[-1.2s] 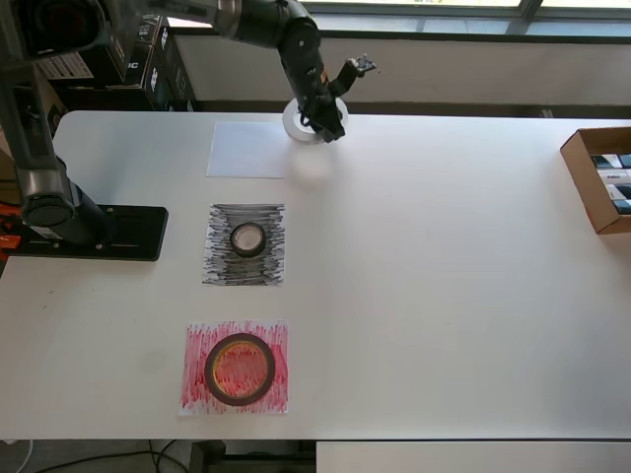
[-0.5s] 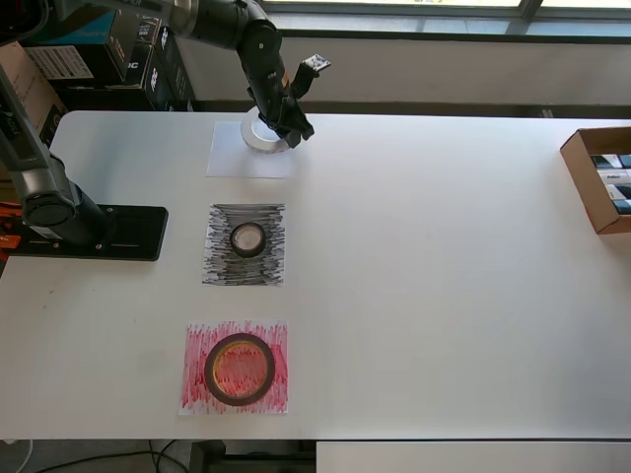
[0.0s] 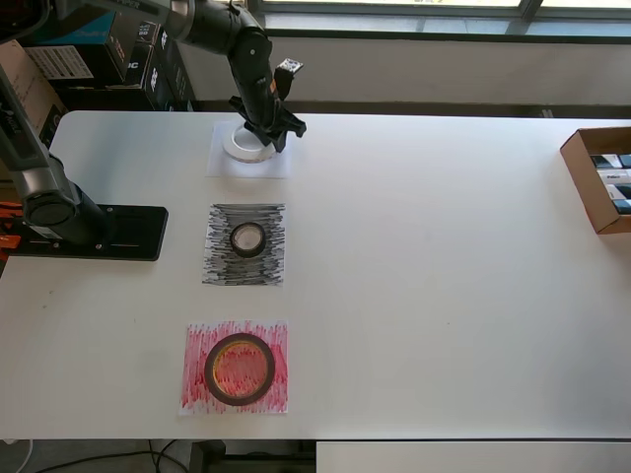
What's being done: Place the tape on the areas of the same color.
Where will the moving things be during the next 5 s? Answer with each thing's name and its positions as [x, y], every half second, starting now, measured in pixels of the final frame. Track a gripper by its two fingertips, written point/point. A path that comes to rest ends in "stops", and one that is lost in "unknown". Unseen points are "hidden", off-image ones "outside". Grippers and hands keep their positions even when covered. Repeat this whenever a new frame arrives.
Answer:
robot's right gripper: [273, 143]/[279, 145] [268, 144]/[275, 146] [266, 146]/[272, 148] [268, 152]/[275, 155] [269, 148]/[281, 152] [294, 112]/[305, 116] [317, 107]/[325, 118] [295, 118]/[297, 133] [241, 110]/[242, 114] [187, 102]/[187, 102] [154, 113]/[154, 113]

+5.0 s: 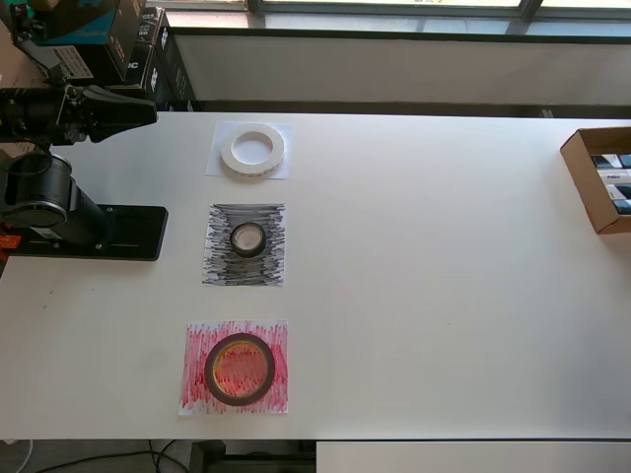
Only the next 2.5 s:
robot's right gripper: [154, 113]/[154, 113] [142, 116]/[142, 116] [164, 133]/[164, 133] [166, 136]/[166, 136] [172, 158]/[172, 159] [172, 159]/[172, 159]

